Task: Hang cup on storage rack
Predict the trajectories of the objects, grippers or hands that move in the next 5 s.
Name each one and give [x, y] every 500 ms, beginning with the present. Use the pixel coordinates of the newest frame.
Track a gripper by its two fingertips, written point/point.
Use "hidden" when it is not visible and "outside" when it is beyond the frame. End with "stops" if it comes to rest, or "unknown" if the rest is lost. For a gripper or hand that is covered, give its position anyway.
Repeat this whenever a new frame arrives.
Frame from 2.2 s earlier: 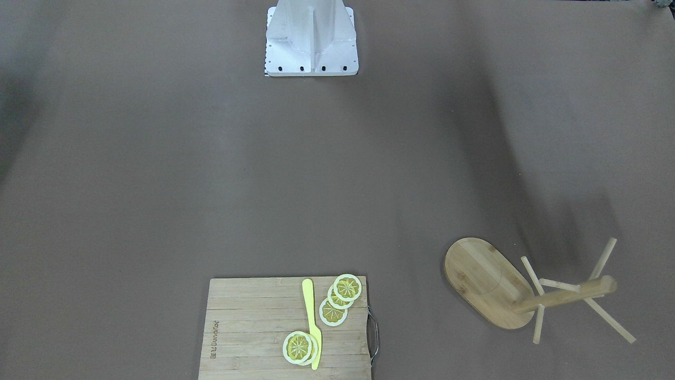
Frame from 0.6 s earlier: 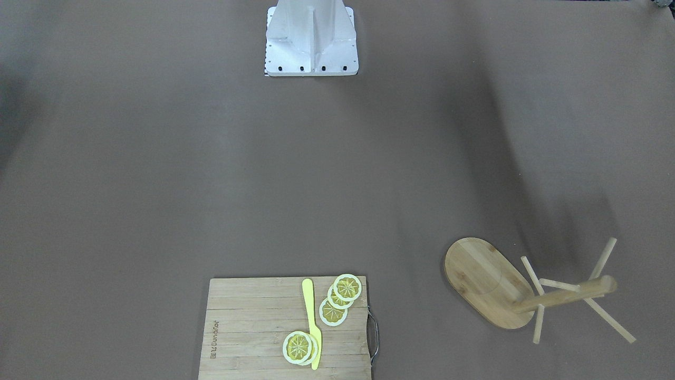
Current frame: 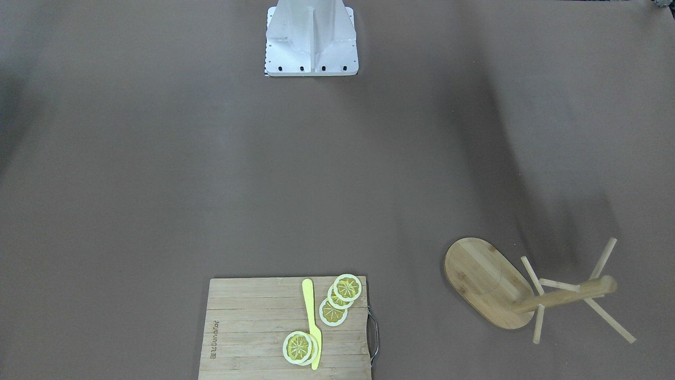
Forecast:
blue mug with yellow interior: hidden hidden hidden hidden hidden [134, 192] [196, 176] [277, 155] [300, 150] [312, 148] [316, 148]
robot's right gripper: outside outside outside outside outside [78, 195]/[76, 196] [208, 171]/[207, 171] [272, 147]/[270, 147] [293, 138]/[291, 137] [301, 141]/[296, 140] [311, 137]/[282, 132]

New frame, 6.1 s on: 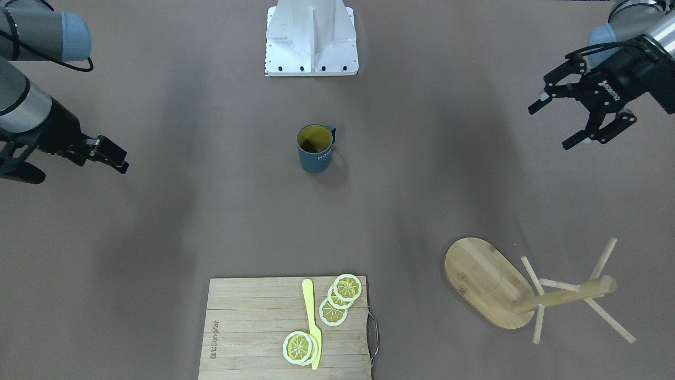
robot's left gripper: [565, 147]/[533, 115] [484, 145]/[452, 111] [418, 144]/[388, 113] [376, 133]/[347, 108] [358, 131]/[330, 109] [350, 134]/[322, 114] [346, 136]/[320, 118] [342, 138]/[318, 121] [340, 139]/[319, 125] [337, 139]/[321, 127] [332, 136]/[324, 130]
robot's right gripper: [129, 166]/[90, 160] [49, 170]/[7, 165] outside outside outside stops

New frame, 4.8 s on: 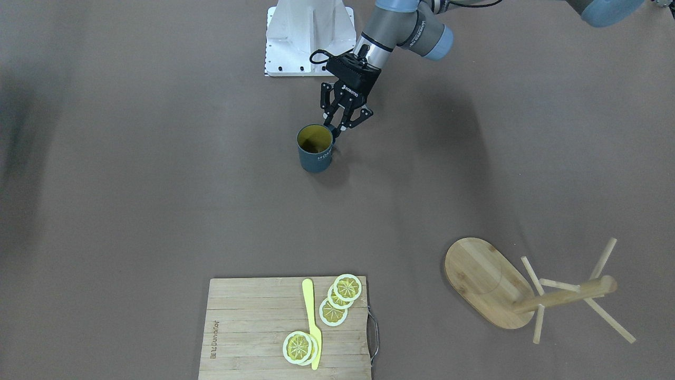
blue mug with yellow interior: [316, 148] [322, 150] [327, 153] [345, 168] [379, 197] [423, 227] [455, 245] [464, 237] [464, 232] [469, 237] [474, 242]
robot's left gripper: [334, 138]/[323, 129] [327, 128]/[321, 123] [335, 130]/[328, 125] [356, 149]/[348, 143] [393, 178]/[385, 173] [443, 211]/[434, 207] [471, 225]/[464, 222] [482, 216]/[477, 213] [479, 208]/[475, 205] [491, 210]/[489, 207] [481, 214]/[482, 211]

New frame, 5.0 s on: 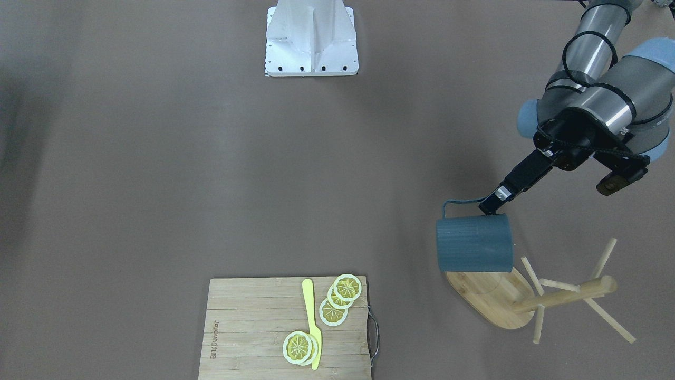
blue mug with yellow interior: [475, 241] [484, 253] [497, 264] [502, 270] [508, 275] [516, 277] [526, 278] [535, 279] [538, 279] stops
robot's left gripper: [481, 213]/[482, 211] [485, 228]/[488, 227] [498, 235]/[505, 234] [505, 241]/[513, 242] [508, 246]/[516, 247] [521, 249]/[530, 252] [532, 251]/[543, 254] [536, 250]/[547, 253] stops

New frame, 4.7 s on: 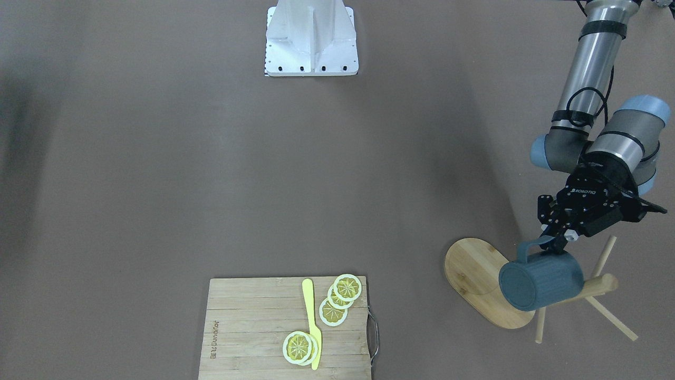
blue mug with yellow interior: [541, 278] [543, 285] stops
robot's left gripper: [540, 249]/[551, 251] [542, 248]/[553, 251] [540, 243]/[565, 248] [546, 223]/[584, 229] [571, 203]/[610, 197] [617, 211]/[644, 194] [669, 229]/[668, 212] outside outside outside outside

